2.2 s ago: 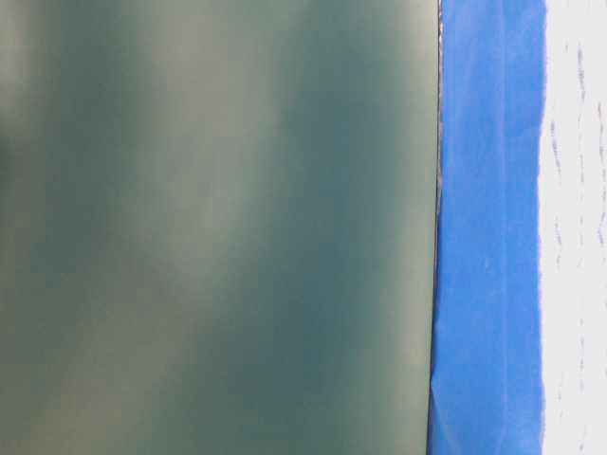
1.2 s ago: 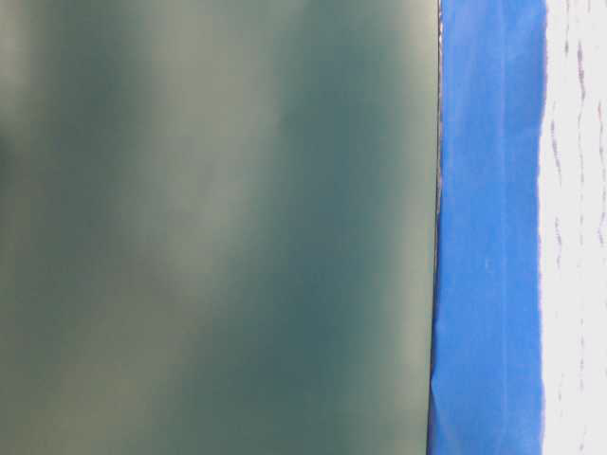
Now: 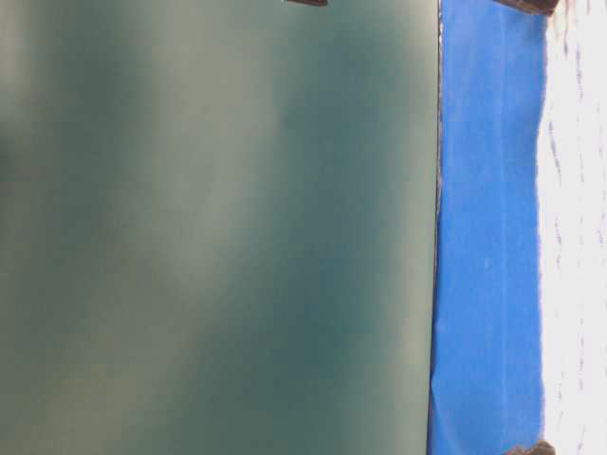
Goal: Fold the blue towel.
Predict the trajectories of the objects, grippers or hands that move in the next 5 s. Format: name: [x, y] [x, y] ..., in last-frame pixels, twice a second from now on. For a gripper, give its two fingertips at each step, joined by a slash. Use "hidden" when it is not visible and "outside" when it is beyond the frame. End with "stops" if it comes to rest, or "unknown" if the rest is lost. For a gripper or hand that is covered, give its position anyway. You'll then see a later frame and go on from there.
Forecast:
white towel with blue stripes: [575, 229] [575, 228] [560, 224] [540, 219] [574, 216] hidden hidden hidden hidden hidden hidden
left gripper: [552, 448]/[522, 449] [549, 448]/[543, 444] [507, 438]/[500, 430] [487, 449]/[479, 443] outside outside outside outside outside outside outside
right gripper: [551, 11]/[533, 12] [548, 11]/[543, 15] [487, 6]/[482, 10] [452, 5]/[448, 9] outside outside outside outside outside outside outside

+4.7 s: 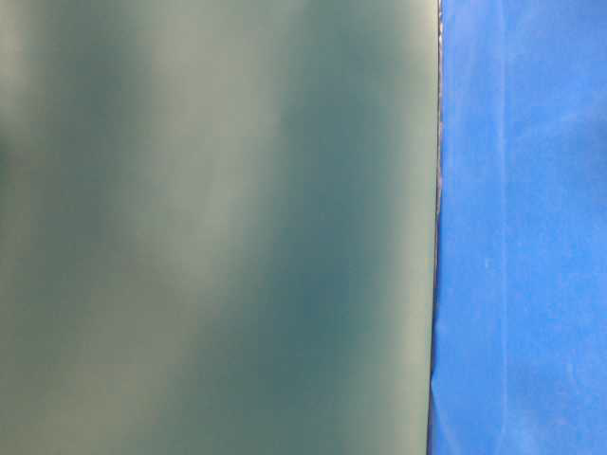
white towel with blue stripes: hidden hidden hidden [570, 223] [513, 233] [491, 233] [474, 213] [449, 141] [423, 68] [452, 48] [536, 119]
left gripper: outside outside outside outside outside outside [375, 354]/[363, 343] outside outside outside [605, 93]/[597, 88]
right gripper: outside outside outside outside outside outside [322, 39]/[317, 45] outside outside outside [387, 187]/[383, 193]

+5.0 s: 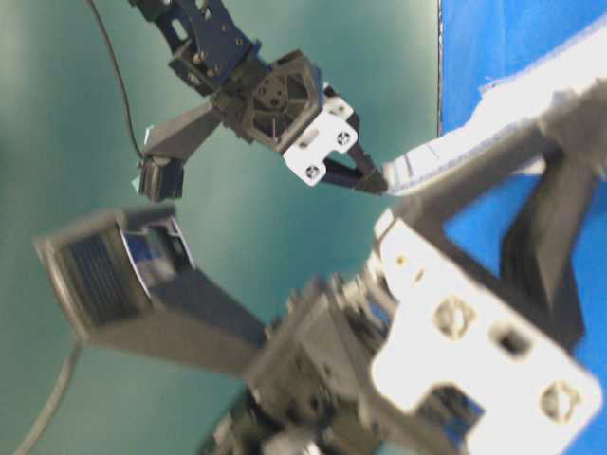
white towel with blue stripes: [536, 118] [536, 133] [542, 152] [552, 167] [552, 167] [552, 167] [552, 167] [552, 167] [550, 167] [545, 168] [538, 170]
left gripper: [605, 93]/[598, 87] [605, 132]/[587, 126] [568, 244]/[540, 222] [397, 384]/[388, 358] [285, 385]/[277, 378] [328, 327]/[318, 320] [431, 250]/[424, 244] [505, 242]/[498, 233] [502, 234]/[497, 226] [497, 232]/[492, 225] [488, 240]/[482, 233]
right gripper: [387, 187]/[383, 192] [384, 195]/[380, 200] [365, 190]/[360, 196] [330, 134]/[323, 141] [308, 37]/[295, 50] [342, 52]/[333, 61] [421, 104]/[415, 110] [502, 117]/[496, 126] [502, 116]/[497, 124] [495, 113]/[490, 120] [480, 104]/[475, 112]

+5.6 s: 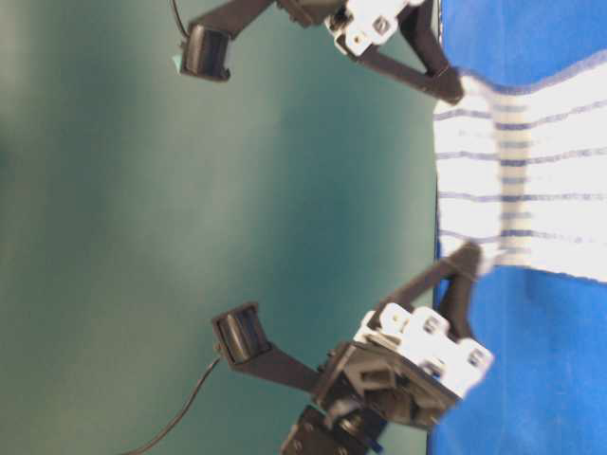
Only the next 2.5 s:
white towel with blue stripes: [529, 173] [571, 159] [582, 163] stops
left gripper: [478, 250]/[471, 244] [587, 278]/[570, 273] [605, 299]/[603, 289] [605, 326]/[605, 294] [605, 328]/[601, 287] [416, 411]/[400, 360]
right gripper: [462, 95]/[456, 102] [558, 48]/[550, 56] [601, 31]/[599, 40] [605, 13]/[605, 28] [605, 21]/[605, 46] [410, 11]/[400, 35]

